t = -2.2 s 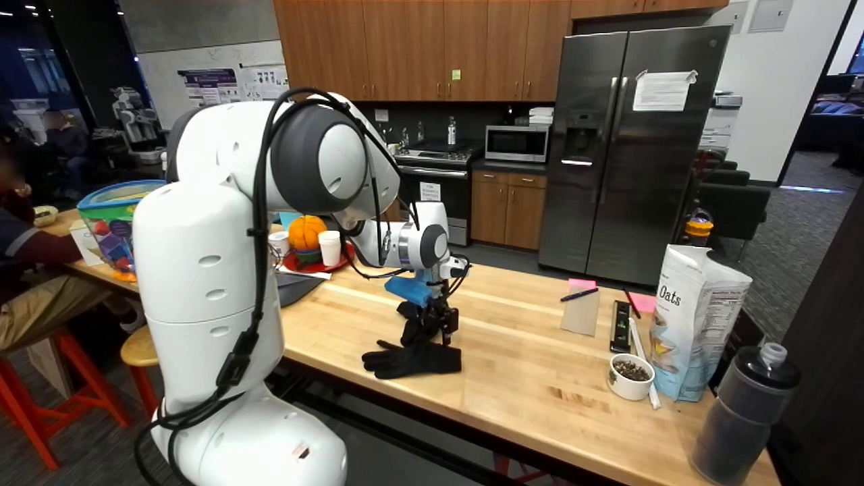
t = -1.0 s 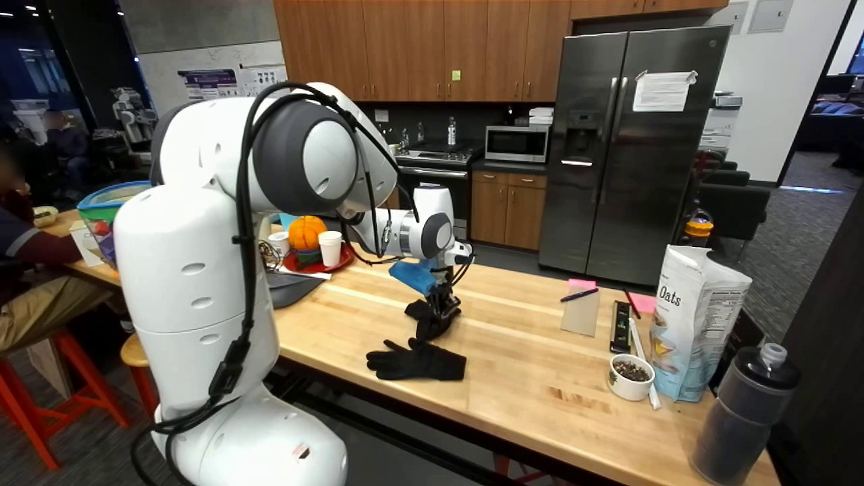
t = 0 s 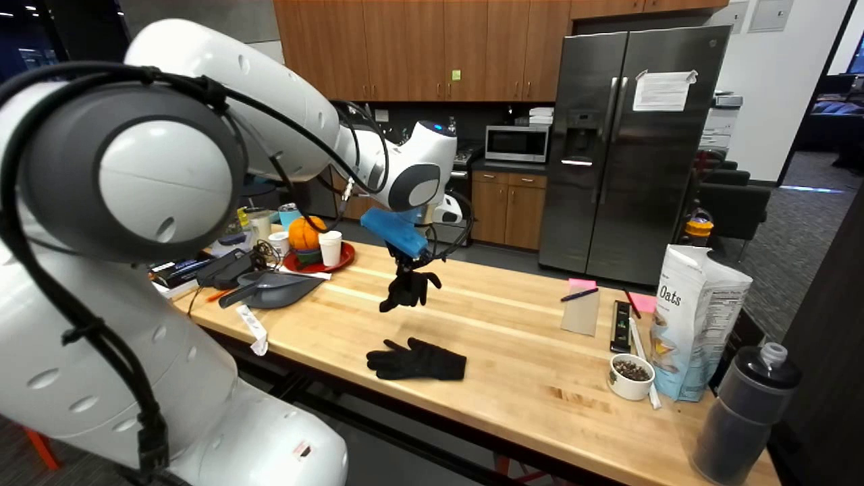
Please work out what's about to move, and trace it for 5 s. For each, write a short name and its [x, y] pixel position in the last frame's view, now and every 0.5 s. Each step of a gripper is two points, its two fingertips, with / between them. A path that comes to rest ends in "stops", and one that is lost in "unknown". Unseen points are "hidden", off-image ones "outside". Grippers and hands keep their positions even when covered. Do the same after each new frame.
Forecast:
black glove: [408, 289] [372, 283] [382, 283] [394, 284] [408, 288] [424, 300] [431, 302] [431, 292] [429, 281] [428, 269] [406, 273]
gripper: [403, 277]/[402, 276] [366, 266]/[366, 265] [366, 254]/[365, 252] [386, 253]/[386, 252] [403, 266]/[403, 265] [418, 279]/[419, 278] [426, 282]/[427, 281] [443, 275]/[443, 275] [454, 262]/[454, 262] [429, 242]/[429, 241] [399, 244]/[399, 243]

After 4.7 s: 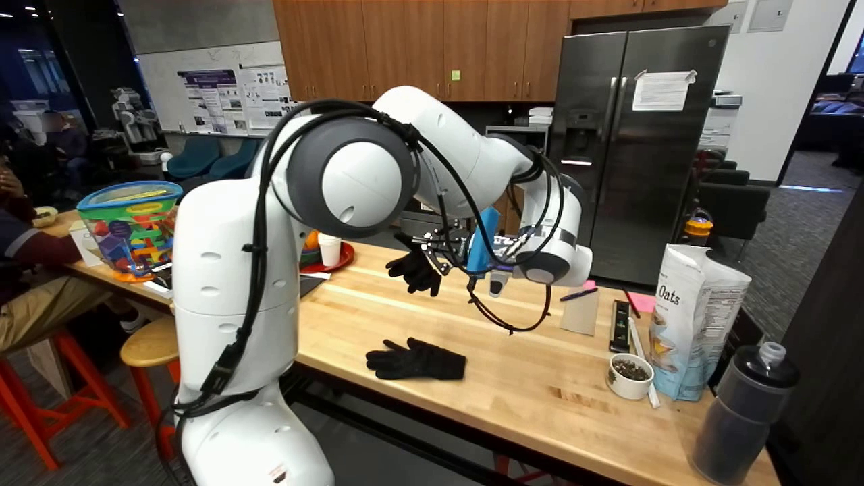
black glove: [414, 271] [400, 274] [406, 275] [429, 280] [451, 286] [489, 308] [528, 306] [551, 295] [557, 282] [549, 282] [543, 311]
gripper: [412, 242]/[413, 241] [396, 243]/[396, 242] [406, 243]/[406, 242] [428, 252]/[428, 251] [444, 262]/[444, 262] [483, 292]/[483, 291] [515, 289]/[515, 289] [545, 273]/[545, 273] [556, 258]/[556, 258] [542, 251]/[543, 250] [541, 264]/[542, 264]

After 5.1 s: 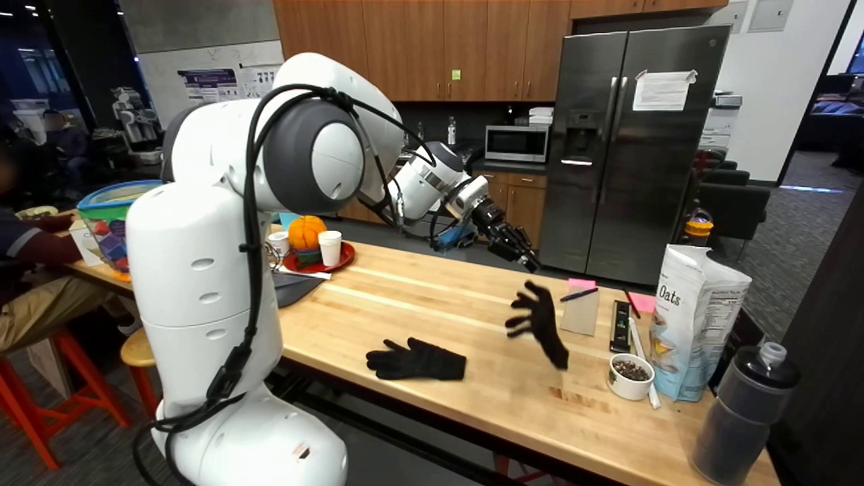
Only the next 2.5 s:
black glove: [541, 323] [521, 364] stops
gripper: [539, 269]/[541, 268] [526, 279]/[537, 271] [503, 281]/[514, 267] [495, 274]/[494, 254] [485, 272]/[473, 252] [471, 261]/[450, 243]

